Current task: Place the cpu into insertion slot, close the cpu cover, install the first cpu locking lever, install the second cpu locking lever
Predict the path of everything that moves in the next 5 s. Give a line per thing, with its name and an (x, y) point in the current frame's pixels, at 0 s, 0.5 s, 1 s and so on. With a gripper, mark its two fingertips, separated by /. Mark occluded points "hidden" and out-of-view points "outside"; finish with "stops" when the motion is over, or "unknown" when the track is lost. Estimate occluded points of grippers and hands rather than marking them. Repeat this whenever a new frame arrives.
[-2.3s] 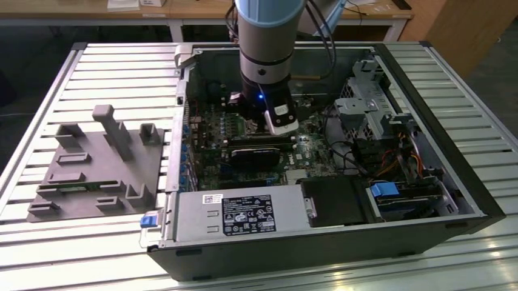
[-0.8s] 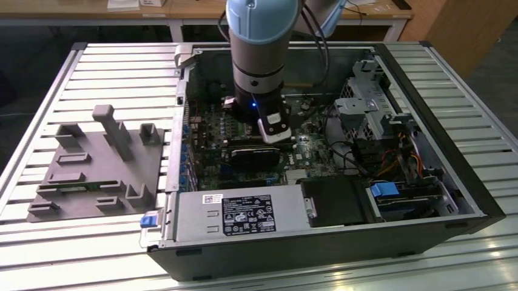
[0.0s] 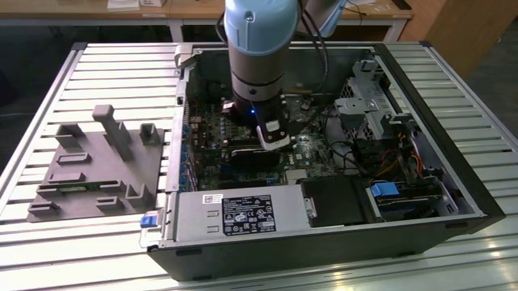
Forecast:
gripper: (255, 135)/(255, 135) (253, 136)/(253, 136) (250, 136)/(250, 136) (248, 136)/(248, 136) stops

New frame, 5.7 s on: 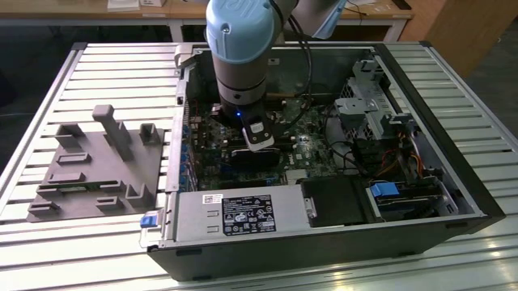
gripper: (245, 136)/(245, 135) (245, 136)/(245, 136) (245, 136)/(245, 136) (245, 137)/(245, 137) (245, 137)/(245, 137) (245, 136)/(245, 136) (245, 132)/(245, 132) (245, 129)/(245, 129) (247, 128)/(247, 128) (253, 127)/(253, 127) (258, 126)/(258, 126)

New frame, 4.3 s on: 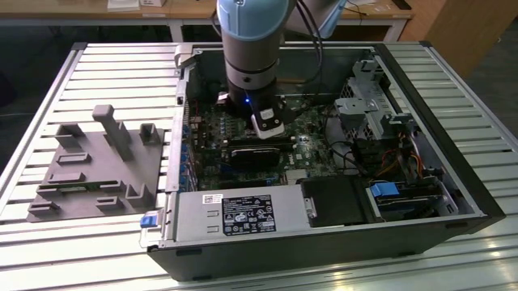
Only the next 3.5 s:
gripper: (251, 128)/(251, 128) (257, 127)/(257, 127) (261, 126)/(261, 126) (263, 125)/(263, 125) stops

